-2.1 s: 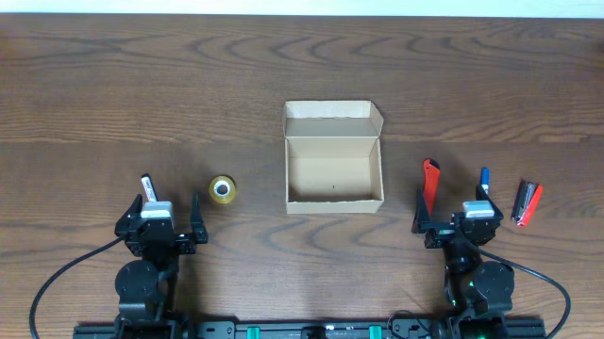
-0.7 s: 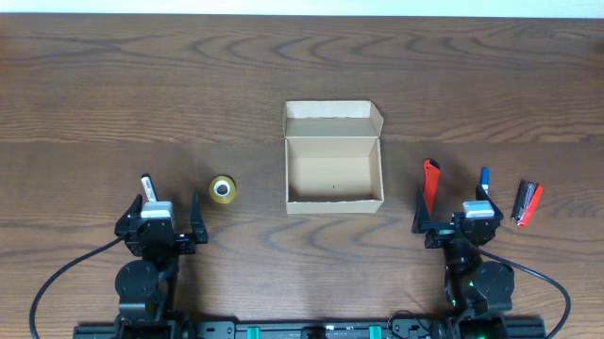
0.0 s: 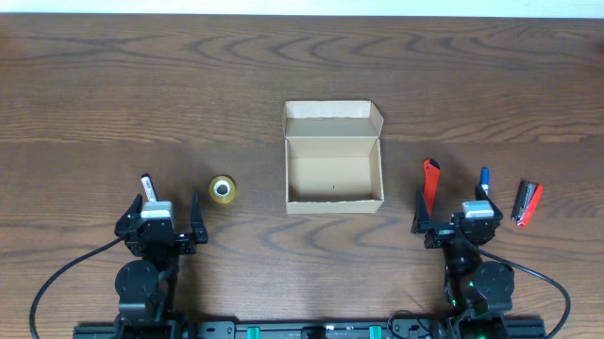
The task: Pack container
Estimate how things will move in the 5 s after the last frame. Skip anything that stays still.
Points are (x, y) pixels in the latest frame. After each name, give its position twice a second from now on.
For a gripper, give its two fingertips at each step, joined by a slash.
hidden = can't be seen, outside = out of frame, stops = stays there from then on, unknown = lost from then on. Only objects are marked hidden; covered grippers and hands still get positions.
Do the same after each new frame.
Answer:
red utility knife: (428, 191) (428, 191) (428, 191) (428, 191) (428, 191) (428, 191) (428, 191) (429, 191) (429, 183) (398, 150) (355, 147)
robot's right gripper: (427, 193)/(479, 190) (436, 186)/(489, 186) (455, 126)/(507, 129) (443, 133)/(491, 143) (418, 179)/(462, 192) (426, 180)/(471, 194) (409, 184)/(451, 196) (418, 187)/(434, 192) (422, 180)/(422, 180) (409, 119)/(409, 119) (329, 153)/(330, 152)

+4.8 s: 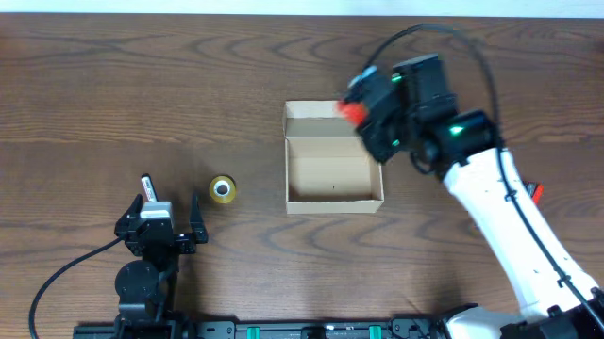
red utility knife: (370, 129) (338, 168) (338, 183) (340, 189) stops
blue and white marker: hidden (483, 199) hidden hidden (483, 199) (483, 199) (483, 199) (482, 198) (479, 196) (466, 189) (367, 129)
robot's right gripper: (362, 125)/(363, 125) (325, 169)/(325, 168) (328, 186)/(328, 185) (327, 196)/(327, 182) (340, 122)/(373, 93) (499, 135)/(544, 161) (470, 176)/(512, 198) (460, 186)/(501, 203) (474, 194)/(478, 196) (459, 181)/(459, 181) (360, 128)/(360, 128)

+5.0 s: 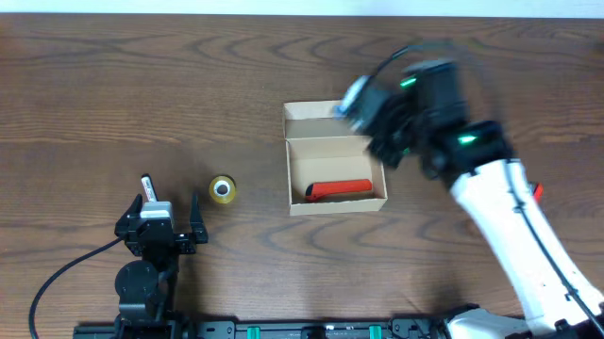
red utility knife: (338, 189) (338, 189) (338, 189) (338, 189) (336, 179) (335, 172) stops
blue and white marker: (367, 129) hidden (341, 177) (340, 178) (334, 157) (330, 141) stops
red and black stapler: (527, 202) (527, 202) (527, 202) (527, 202) (527, 202) hidden hidden (527, 202) (527, 202) (526, 202) (487, 184)
open cardboard box: (335, 157) (335, 157) (335, 157) (335, 157) (334, 143) (334, 135) stops
robot's right gripper: (360, 128)/(360, 128) (337, 164)/(337, 164) (324, 177)/(324, 177) (323, 189)/(322, 173) (313, 174)/(319, 144) (391, 99)/(433, 90) (509, 121)/(543, 145) (521, 175)/(556, 204) (510, 190)/(546, 211) (521, 198)/(522, 198) (474, 177)/(475, 177)

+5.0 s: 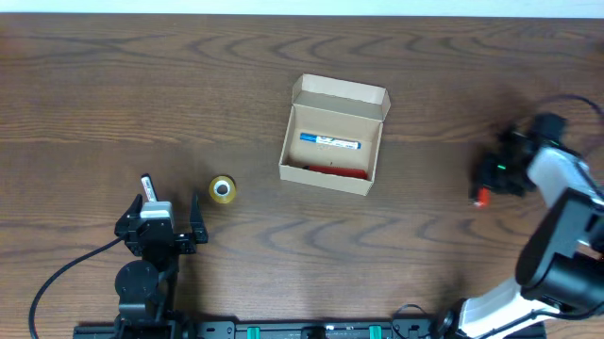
red and black stapler: (487, 184) (412, 152) (367, 133) (343, 132) (341, 137) (343, 151) (343, 156) stops
robot's left gripper: (142, 195)/(193, 194) (142, 195)/(193, 194) (142, 195)/(193, 194) (142, 195)/(193, 194) (142, 195)/(193, 194) (142, 195)/(193, 194) (142, 195)/(193, 194) (142, 195)/(193, 194) (146, 196)/(196, 194) (147, 189)/(196, 180) (168, 153)/(215, 147)
robot's right gripper: (474, 177)/(475, 177) (402, 107)/(403, 106) (354, 130)/(354, 129) (337, 124)/(338, 123) (331, 136)/(332, 134) (334, 150)/(335, 148) (330, 165)/(334, 153) (334, 163)/(339, 145) (343, 135)/(359, 115) (430, 75)/(473, 75) (453, 78)/(498, 84)

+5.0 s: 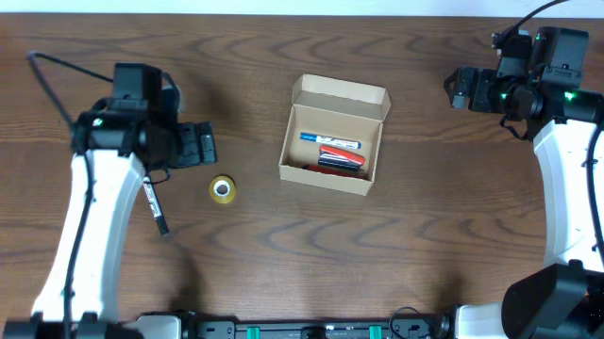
robot's left gripper: (168, 153)/(215, 147) (203, 163)/(246, 167) (217, 176)/(258, 183) (231, 190)/(271, 199) (229, 186)/(269, 195) (224, 187)/(264, 195) (228, 197)/(259, 203) (242, 200)/(244, 201) (249, 116)/(251, 117) (314, 145)/(315, 147) (322, 159)/(323, 160)
robot's right gripper: (453, 78)/(498, 84) (450, 83)/(495, 88) (450, 83)/(495, 89) (449, 88)/(493, 94) stops

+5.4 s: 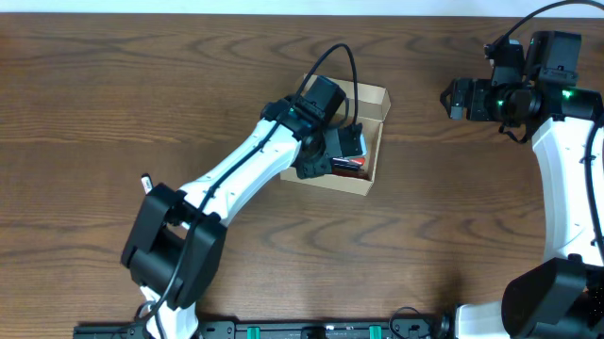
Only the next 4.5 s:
robot's left gripper: (323, 159)/(323, 161) (318, 166)/(319, 174) (315, 161)/(321, 180) (310, 154)/(318, 180) (304, 126)/(317, 150) (93, 97)/(152, 94) (121, 183)/(168, 170) (140, 200)/(180, 183) (149, 207)/(189, 195) (139, 208)/(179, 196)

